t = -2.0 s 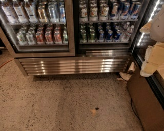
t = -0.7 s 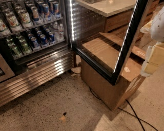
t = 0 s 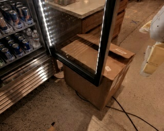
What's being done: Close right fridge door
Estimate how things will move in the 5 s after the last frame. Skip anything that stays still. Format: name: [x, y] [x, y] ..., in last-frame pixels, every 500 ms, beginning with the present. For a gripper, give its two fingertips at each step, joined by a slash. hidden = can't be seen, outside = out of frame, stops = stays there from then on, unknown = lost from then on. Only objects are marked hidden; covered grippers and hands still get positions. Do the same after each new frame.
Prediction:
glass fridge door with steel frame: [81, 35] [82, 38] [83, 43] [56, 44] [55, 46] stops
robot gripper: [144, 74]/[140, 30] [144, 74]/[144, 29] [144, 74]/[144, 29] [144, 74]/[142, 29] [143, 67]/[140, 23] [139, 53]/[136, 13] [131, 35]/[130, 2] [130, 26]/[129, 0] [126, 30]/[126, 1] [121, 36]/[122, 5] [118, 41]/[120, 11]

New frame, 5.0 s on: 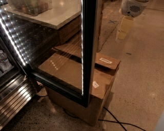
glass fridge door with steel frame: [55, 46] [55, 46] [55, 46] [55, 46] [55, 46] [66, 46] [100, 47] [77, 44] [81, 38] [81, 39] [83, 40]
robot gripper: [118, 41]/[120, 11] [116, 40]/[116, 12] [115, 39]/[112, 13] [110, 40]/[107, 14] [105, 41]/[101, 15] [101, 42]/[97, 15] [101, 42]/[97, 16] [101, 42]/[97, 15] [102, 42]/[97, 16] [101, 41]/[97, 17] [98, 37]/[96, 23]

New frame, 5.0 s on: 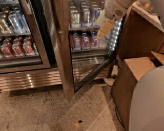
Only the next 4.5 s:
glass fridge door with steel frame: [83, 40] [93, 40] [118, 40] [118, 41] [114, 41] [124, 43] [123, 40] stops
robot gripper: [98, 37]/[96, 23] [97, 33]/[95, 28] [97, 33]/[96, 29] [97, 33]/[96, 29] [97, 34]/[96, 30] [97, 33]/[96, 30] [97, 33]/[96, 30] [97, 33]/[96, 29] [98, 34]/[95, 28] [99, 37]/[95, 25]

